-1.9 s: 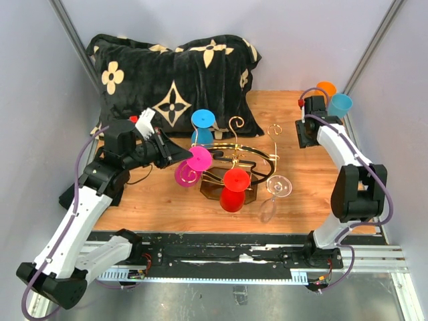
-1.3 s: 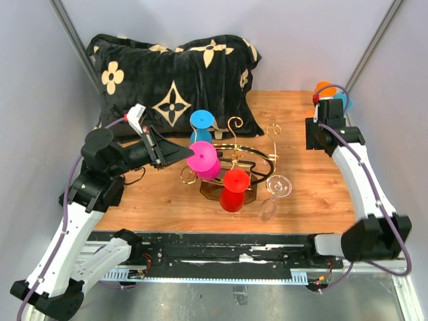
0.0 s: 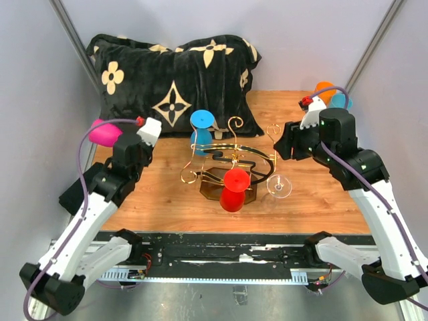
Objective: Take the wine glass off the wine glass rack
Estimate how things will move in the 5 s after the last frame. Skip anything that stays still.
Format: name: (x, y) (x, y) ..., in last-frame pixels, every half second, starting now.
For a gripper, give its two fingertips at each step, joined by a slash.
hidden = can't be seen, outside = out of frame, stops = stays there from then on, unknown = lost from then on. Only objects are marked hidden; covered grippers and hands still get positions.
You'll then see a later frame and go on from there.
magenta wine glass: (111, 136) (112, 151) (121, 151) (129, 154) (131, 153) (132, 152) (136, 154) (138, 156) (139, 157) stops
robot's left gripper: (140, 144)/(140, 144) (138, 166)/(138, 166) (142, 168)/(142, 168) (150, 171)/(150, 171) (151, 171)/(151, 171) (151, 168)/(151, 168) (152, 170)/(154, 172) (152, 165)/(159, 171) (155, 164)/(166, 173) (164, 169)/(175, 180) (170, 172)/(184, 182)
robot's right gripper: (275, 146)/(288, 143) (268, 148)/(280, 144) (266, 148)/(279, 144) (268, 149)/(282, 145) stops

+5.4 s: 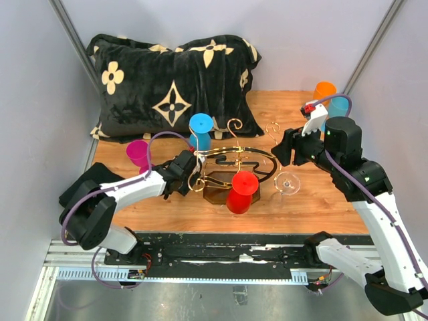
robot's left gripper: (170, 177)/(183, 186) (158, 168)/(173, 175) (155, 156)/(173, 163) (143, 138)/(165, 140) (142, 132)/(163, 131) (144, 133)/(164, 133) stops
robot's right gripper: (272, 149)/(287, 144) (272, 149)/(287, 144) (271, 149)/(285, 144) (255, 144)/(266, 139) (221, 143)/(233, 134) (206, 122)/(220, 115) (206, 120)/(215, 117) (204, 121)/(213, 119) (204, 122)/(209, 121) (205, 124)/(212, 123) (203, 125)/(204, 125)

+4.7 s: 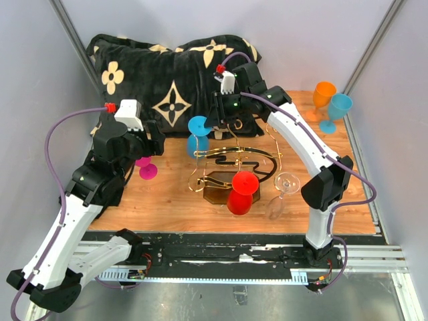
blue wine glass: (199, 138) (199, 134) (200, 126) (196, 129) (207, 134) (222, 114) (236, 87) (292, 70) (311, 68) (300, 79) (293, 88)
robot's left gripper: (143, 134)/(163, 134) (142, 134)/(163, 135) (141, 134)/(161, 135) (140, 134)/(161, 135) (140, 134)/(161, 135) (141, 134)/(161, 135) (141, 134)/(162, 135) (146, 134)/(166, 136) (149, 132)/(170, 134) (156, 128)/(176, 131) (158, 127)/(178, 131)
robot's right gripper: (205, 126)/(209, 125) (204, 125)/(204, 125) (203, 116)/(204, 116) (197, 118)/(197, 118) (208, 131)/(208, 131) (221, 110)/(221, 110) (234, 94)/(235, 94) (298, 83)/(298, 83) (294, 92)/(294, 92) (290, 101)/(290, 100) (284, 110)/(284, 109)

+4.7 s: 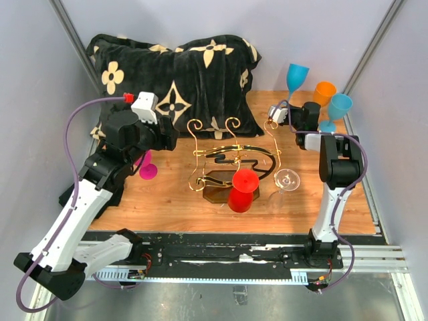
blue wine glass: (295, 84) (292, 90) (288, 97) (287, 99) (292, 98) stops
robot's left gripper: (158, 128)/(178, 131) (158, 127)/(178, 130) (156, 127)/(177, 131) (161, 131)/(180, 136) (163, 132)/(182, 137) (164, 135)/(182, 139) (170, 138)/(185, 138) (198, 141)/(207, 142) (209, 152)/(218, 153) (222, 153)/(231, 154) (226, 158)/(235, 159)
robot's right gripper: (287, 105)/(287, 105) (281, 113)/(281, 113) (283, 120)/(283, 119) (282, 125)/(283, 116) (282, 132)/(284, 117) (291, 128)/(296, 115) (306, 110)/(324, 105) (290, 149)/(301, 152) (285, 165)/(293, 168) (285, 173)/(295, 176) (288, 179)/(289, 179)

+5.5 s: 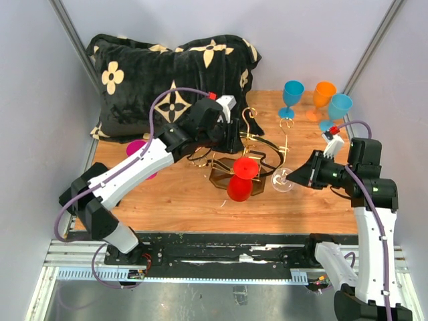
clear champagne flute: (285, 183) (288, 161) (296, 149) (295, 148) (290, 147) (298, 134) (311, 111) (275, 110) (239, 109) (222, 109) (220, 113)
gold wire glass rack: (241, 155) (250, 137) (251, 132) stops
red wine glass: (242, 180) (248, 158) (252, 152) stops
robot's left gripper: (233, 145)/(243, 147) (237, 121)/(247, 123) (227, 114)/(238, 116) (222, 120)/(233, 122) (219, 120)/(231, 122) (215, 122)/(227, 124) (210, 119)/(223, 122) (198, 107)/(221, 112) (201, 99)/(223, 102) (206, 89)/(226, 90) (214, 87)/(229, 86)
robot's right gripper: (289, 176)/(289, 176) (291, 156)/(291, 156) (297, 140)/(298, 141) (297, 138)/(298, 138) (292, 140)/(292, 140) (300, 129)/(301, 129) (296, 122)/(297, 122) (247, 142)/(247, 141) (228, 149)/(228, 148) (226, 152)/(225, 151) (224, 153)/(224, 152)

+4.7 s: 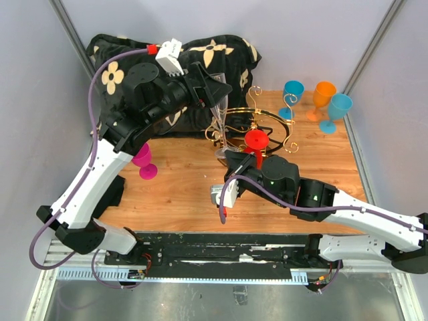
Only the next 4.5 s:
clear champagne flute: (221, 112) (220, 113) (205, 129) (190, 145) (178, 154) (172, 183) (173, 189) (174, 195) (177, 194) (177, 188)
robot's left gripper: (211, 87)/(230, 86) (214, 88)/(228, 87) (190, 89)/(205, 91) (171, 122)/(189, 124) (164, 126)/(182, 125) (176, 122)/(196, 122) (172, 144)/(191, 144) (173, 175)/(191, 177) (183, 187)/(199, 191) (184, 184)/(197, 188)
robot's right gripper: (225, 153)/(224, 152) (224, 154)/(224, 153) (234, 154)/(237, 138) (242, 145)/(249, 130) (254, 143)/(263, 129) (262, 140)/(279, 121) (277, 140)/(298, 123) (273, 139)/(294, 122) (275, 139)/(297, 121) (280, 139)/(303, 121)

